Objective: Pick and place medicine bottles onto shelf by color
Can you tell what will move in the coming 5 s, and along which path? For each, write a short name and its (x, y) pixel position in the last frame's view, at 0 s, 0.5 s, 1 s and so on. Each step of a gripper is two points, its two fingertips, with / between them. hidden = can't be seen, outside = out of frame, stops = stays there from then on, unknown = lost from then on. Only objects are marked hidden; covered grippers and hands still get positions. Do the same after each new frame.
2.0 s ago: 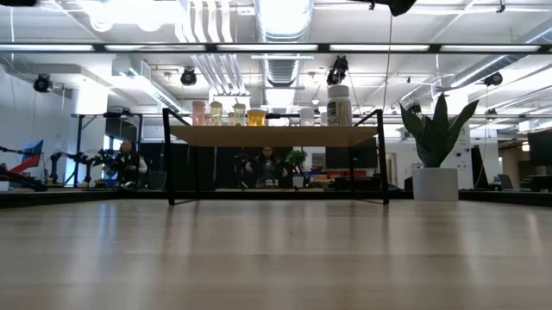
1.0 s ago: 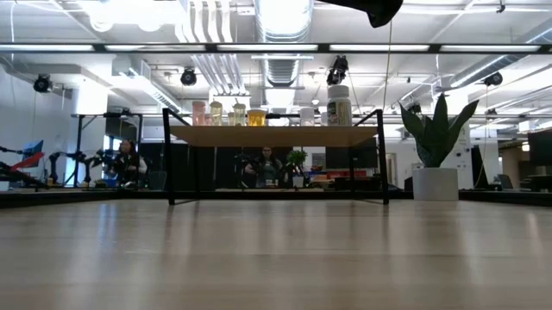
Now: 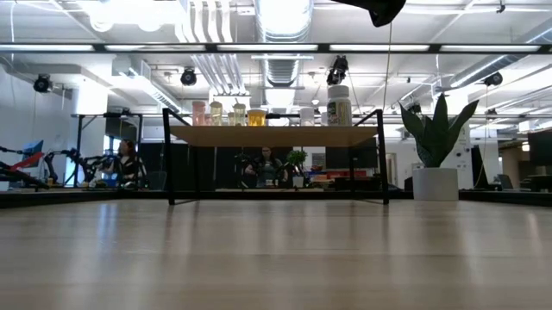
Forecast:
green-label gummy bottle: hidden hidden hidden hidden hidden (98, 76) (166, 92) (194, 71) (217, 59) (221, 65) (227, 65)
robot's left gripper: outside outside outside outside outside (52, 51)/(30, 20) (155, 75)/(150, 53) (182, 60)/(179, 38) (203, 48)/(202, 30) (207, 57)/(207, 39) (213, 54)/(212, 36)
robot's right gripper: outside outside outside outside/(311, 11) outside/(311, 8) outside/(311, 6) outside/(311, 3) outside outside outside/(297, 20) (255, 24)/(271, 42)

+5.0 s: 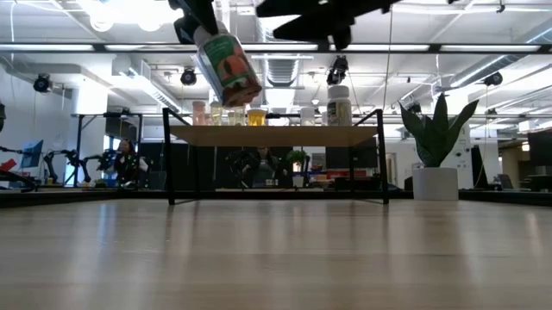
green-label gummy bottle: (227, 65) (226, 65) (216, 66) (224, 61) (227, 59) (229, 59) (240, 39) (288, 25) (316, 22) (308, 37) (301, 52)
robot's left gripper: (213, 54)/(212, 36) (213, 50)/(211, 30) (208, 50)/(205, 31) (214, 45)/(211, 24) (212, 44)/(209, 23) (206, 38)/(201, 9) outside outside outside outside outside
robot's right gripper: (255, 24)/(271, 42) (217, 64)/(241, 70) (208, 65)/(231, 71) (202, 62)/(233, 71) (202, 64)/(232, 72) (207, 64)/(230, 70) (217, 38)/(240, 47) (266, 18)/(285, 33) (298, 19)/(318, 26) (288, 46)/(308, 53) (283, 61)/(301, 67)

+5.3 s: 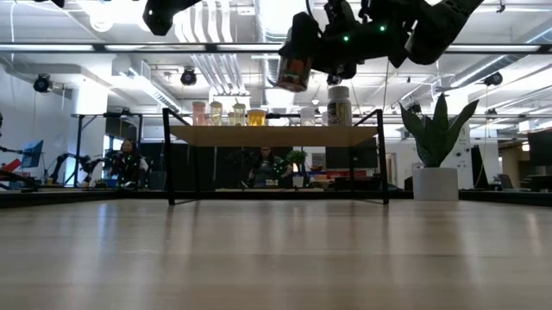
green-label gummy bottle: (297, 61) (292, 61) (287, 61) (282, 74) (278, 90) (283, 95) (282, 99) (279, 102) stops
robot's left gripper: outside outside outside outside outside outside outside outside outside (202, 0)/outside (145, 44)/outside
robot's right gripper: (281, 57)/(298, 66) (277, 54)/(295, 61) (270, 60)/(288, 67) (259, 87)/(279, 90) (261, 91)/(282, 93) (268, 95)/(291, 99) (266, 107)/(289, 109) (264, 108)/(289, 109) (260, 85)/(288, 89) (268, 52)/(296, 57) (305, 6)/(327, 23)

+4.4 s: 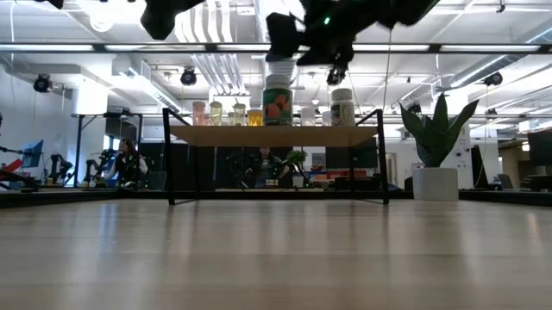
robot's left gripper: outside (162, 34)/outside (81, 70)/(40, 2) (72, 50)/outside outside outside (51, 101)/(9, 16) (18, 130)/outside outside outside outside
robot's right gripper: (267, 65)/(295, 68) (299, 6)/(323, 21) (307, 10)/(328, 29) outside/(328, 21) outside/(328, 19) outside/(326, 12) outside/(328, 10) outside/(328, 10) outside/(329, 7) outside/(330, 2) outside

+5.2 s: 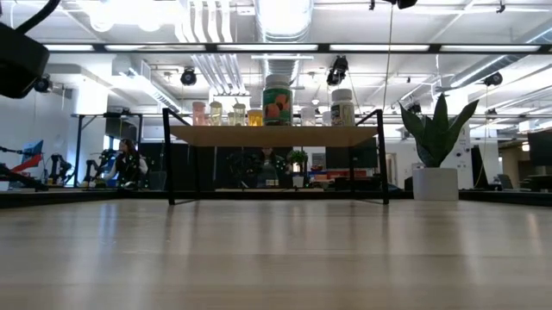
robot's left gripper: outside outside outside outside outside outside (148, 11)/outside outside outside outside outside

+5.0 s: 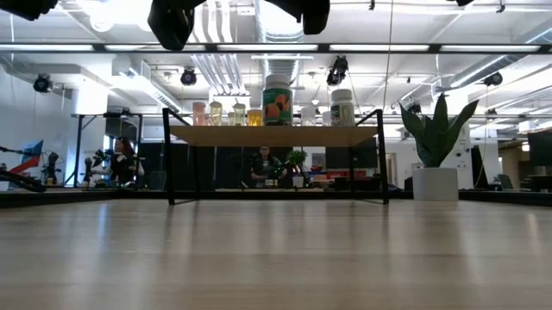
small translucent blue bottle: hidden hidden hidden (251, 0) (246, 0) (251, 7) (274, 23) (299, 85) (324, 147) (343, 196) (341, 197)
robot's left gripper: outside outside outside outside (253, 1)/outside (217, 2)/outside (207, 6)/outside (205, 11)/outside (202, 27)/outside (201, 31)/outside (200, 55)/(212, 34)
robot's right gripper: outside outside outside outside outside outside (257, 9)/(264, 17) (301, 46)/(309, 50) (315, 77)/(323, 81) (311, 81)/(318, 85) (340, 91)/(348, 95)

